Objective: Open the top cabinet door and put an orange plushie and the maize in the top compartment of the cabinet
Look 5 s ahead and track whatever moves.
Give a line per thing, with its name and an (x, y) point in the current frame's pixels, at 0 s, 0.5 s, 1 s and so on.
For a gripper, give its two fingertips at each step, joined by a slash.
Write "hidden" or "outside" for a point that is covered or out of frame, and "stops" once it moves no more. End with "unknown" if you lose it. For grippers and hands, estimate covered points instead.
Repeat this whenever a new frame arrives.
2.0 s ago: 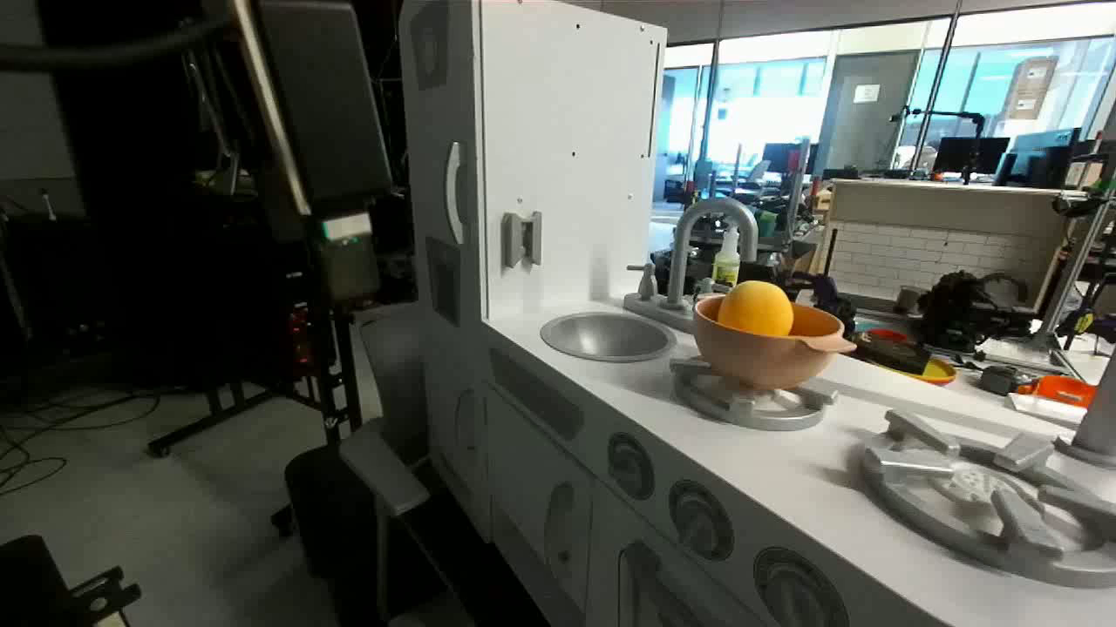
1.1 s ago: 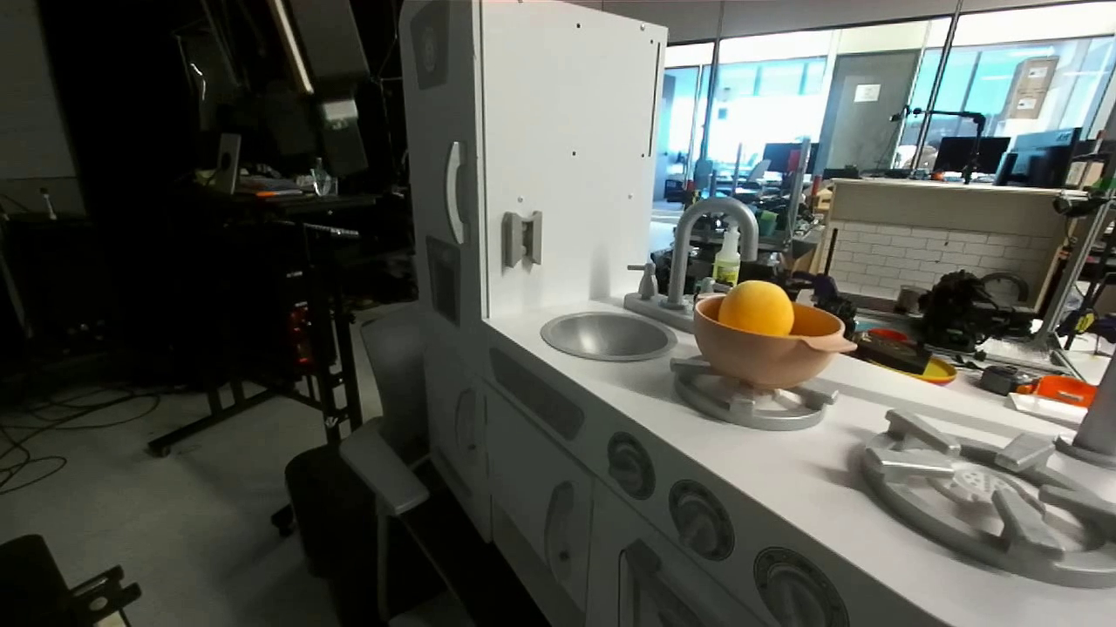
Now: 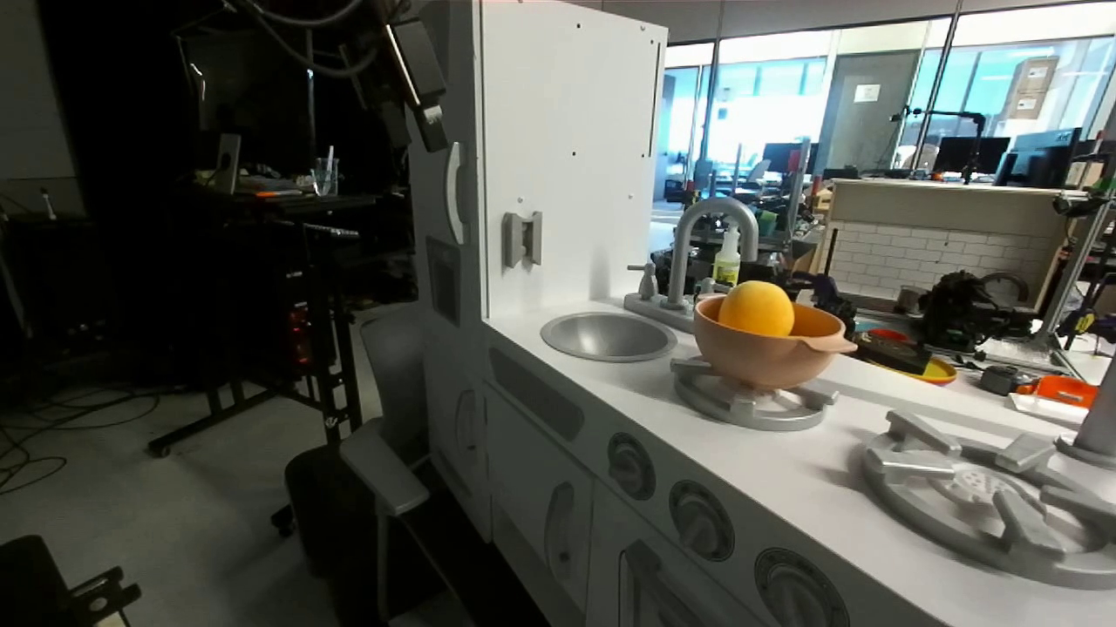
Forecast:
white cabinet door: (443, 174) (443, 174) (443, 174) (443, 174) (443, 174) (431, 175) (406, 177) (381, 179) (346, 178) (321, 174) (320, 170)
gripper: (439, 149)/(405, 148) (455, 172)/(422, 169) (458, 180)/(425, 177) (463, 178)/(430, 175) (466, 187)/(442, 185) (464, 192)/(458, 191) (442, 192)/(439, 192) (380, 191)/(381, 191) (311, 198)/(316, 198) (221, 210)/(226, 213) (166, 196)/(146, 205)

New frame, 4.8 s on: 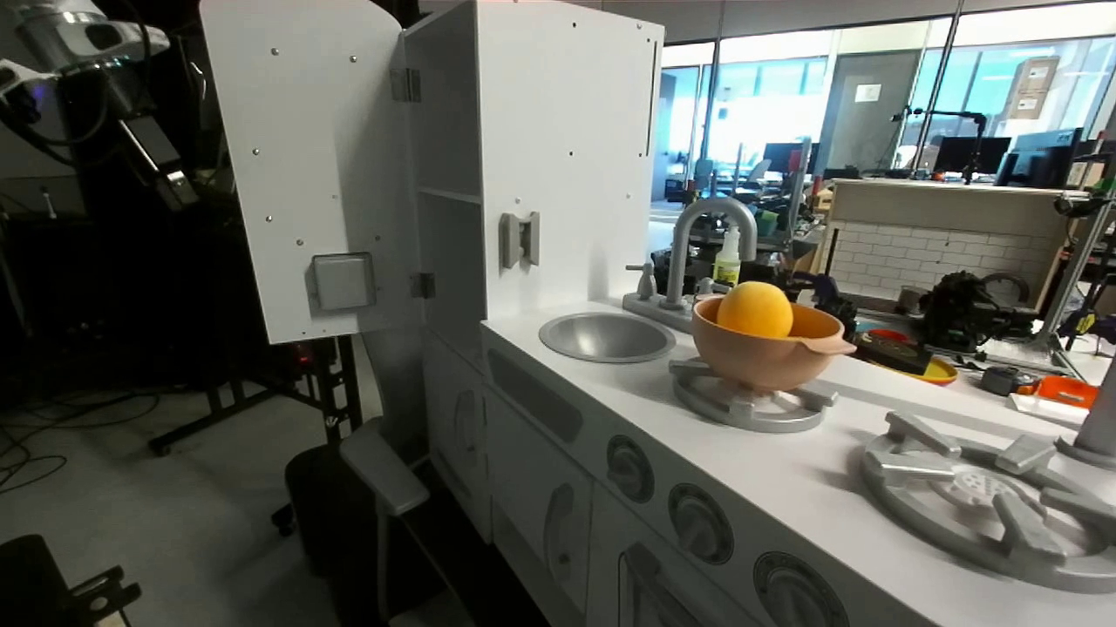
gripper: (191, 203)/(181, 209) (155, 170)/(120, 188) (261, 126)/(206, 156) (400, 132)/(332, 165) (546, 185)/(461, 211) (605, 252)/(519, 261) (665, 271)/(577, 270) (719, 257)/(628, 249) (773, 279)/(677, 266) (805, 292)/(711, 272) (807, 326)/(722, 298)

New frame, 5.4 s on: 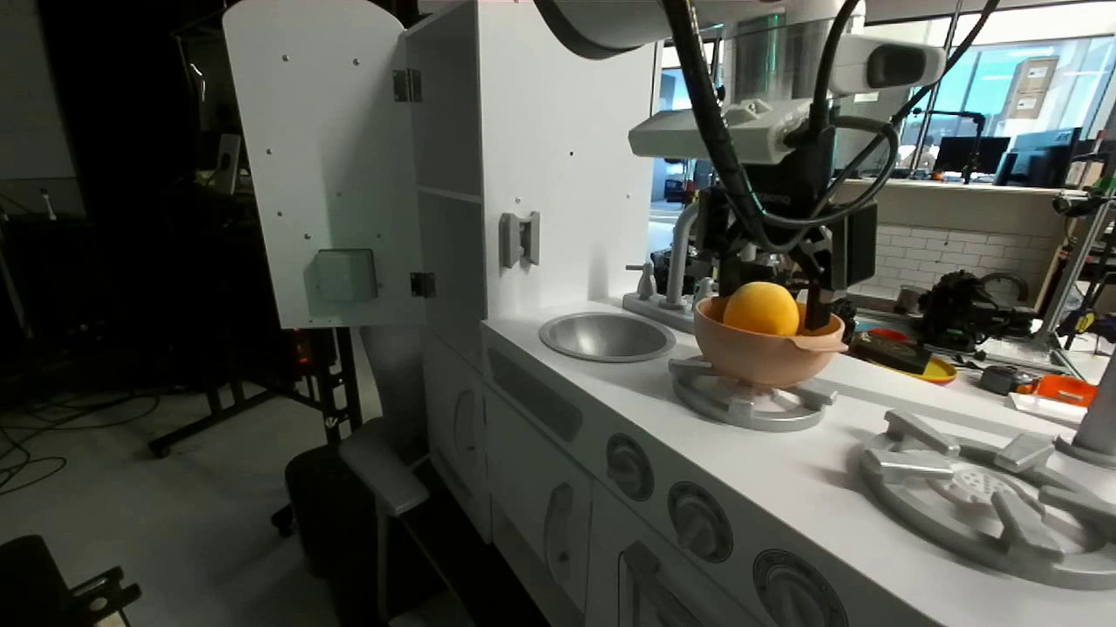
orange plushie: (760, 315) (759, 317) (757, 319) (753, 313) (746, 275) (576, 229) (428, 208) (363, 182) (376, 152) (418, 133) (433, 142)
gripper: (814, 326)/(732, 298) (815, 318)/(735, 292) (797, 318)/(746, 301) (776, 313)/(764, 309) (770, 269)/(760, 267) (600, 214)/(591, 212) (446, 207)/(436, 206) (364, 186)/(356, 187) (394, 140)/(388, 142) (436, 123)/(431, 125) (440, 128)/(435, 131)

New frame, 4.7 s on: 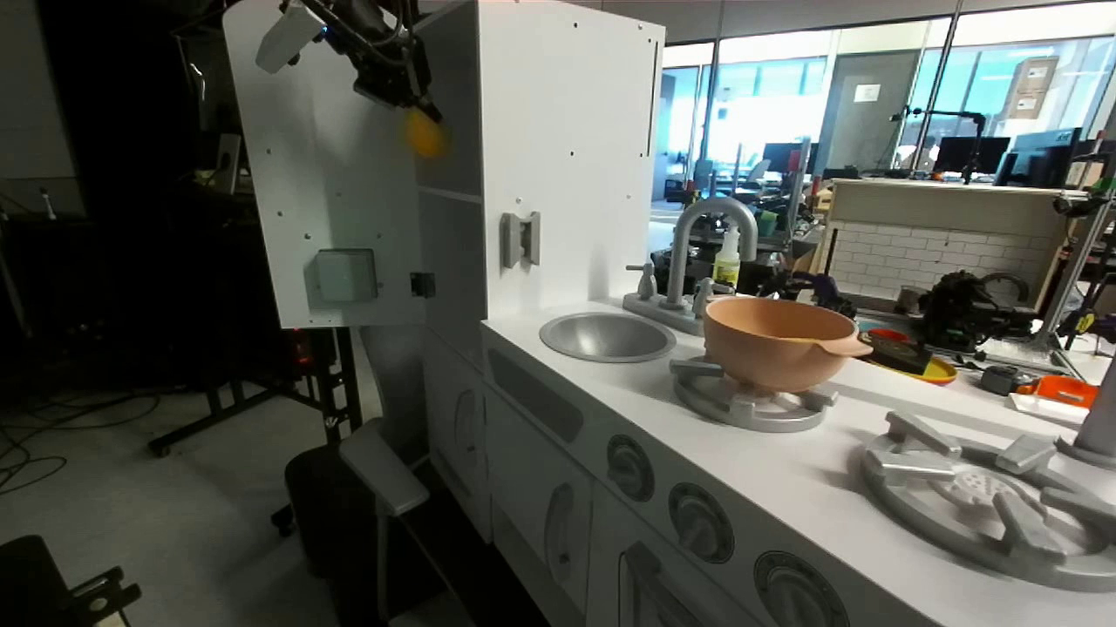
orange plushie: (424, 132) (442, 150) (474, 160) hidden hidden hidden hidden hidden hidden hidden hidden
gripper: (436, 121)/(432, 124) (454, 137)/(450, 140) (488, 145)/(484, 148) (498, 136)/(486, 146) (494, 120)/(468, 142) (425, 107)/(391, 131) (399, 91)/(349, 125) (461, 69)/(384, 114) (640, 49)/(516, 112) (687, 227)/(595, 223) (700, 309)/(639, 280)

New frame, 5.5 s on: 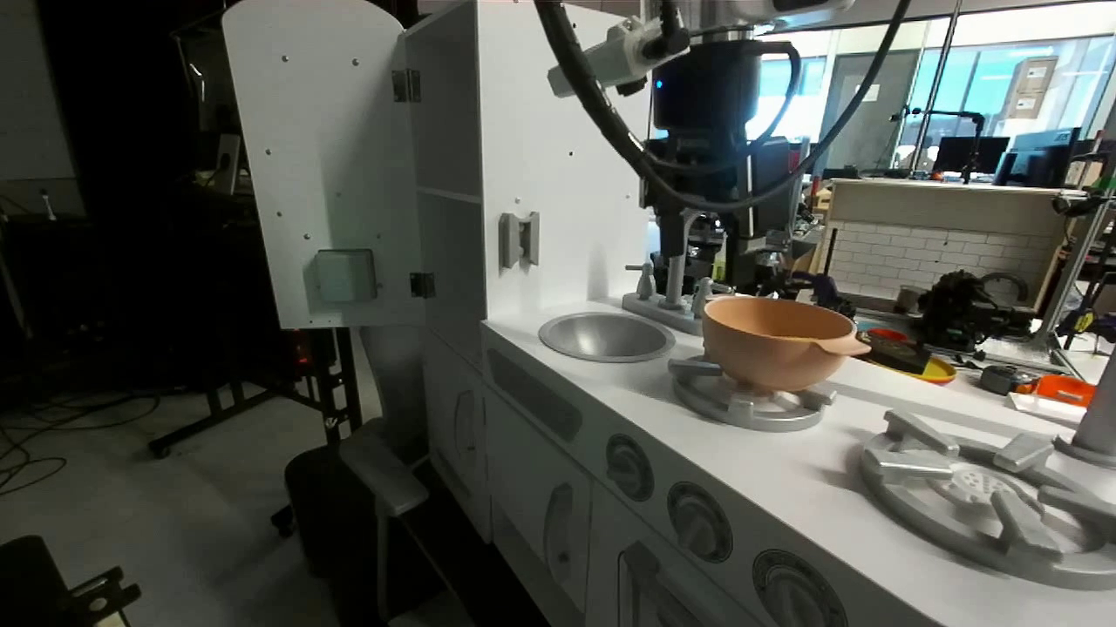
yellow toy maize: hidden hidden hidden hidden hidden (773, 346) (755, 329) (718, 252) (532, 191) (383, 158) (350, 145)
gripper: (738, 283)/(675, 259) (809, 319)/(736, 291) (830, 330)/(755, 300) (829, 335)/(756, 305) (818, 361)/(748, 328) (798, 370)/(753, 348) (772, 361)/(747, 350) (753, 269)/(724, 263) (557, 203)/(533, 201) (404, 175)/(378, 175) (367, 162)/(346, 167)

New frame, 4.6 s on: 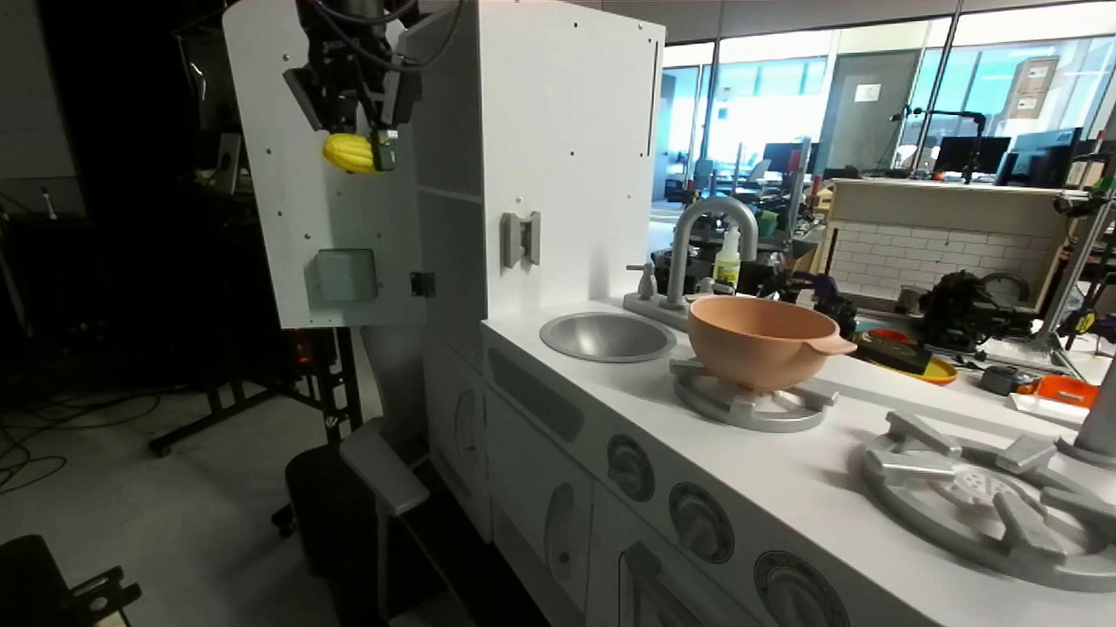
yellow toy maize: (356, 153) (349, 143) (385, 128) hidden hidden hidden hidden hidden hidden hidden hidden
gripper: (385, 172)/(359, 174) (373, 154)/(353, 160) (411, 123)/(397, 132) (450, 127)/(439, 136) (491, 137)/(481, 145) (515, 144)/(501, 156) (518, 137)/(495, 160) (486, 118)/(463, 140) (449, 116)/(418, 141) (399, 117)/(353, 140) (335, 139)/(271, 156)

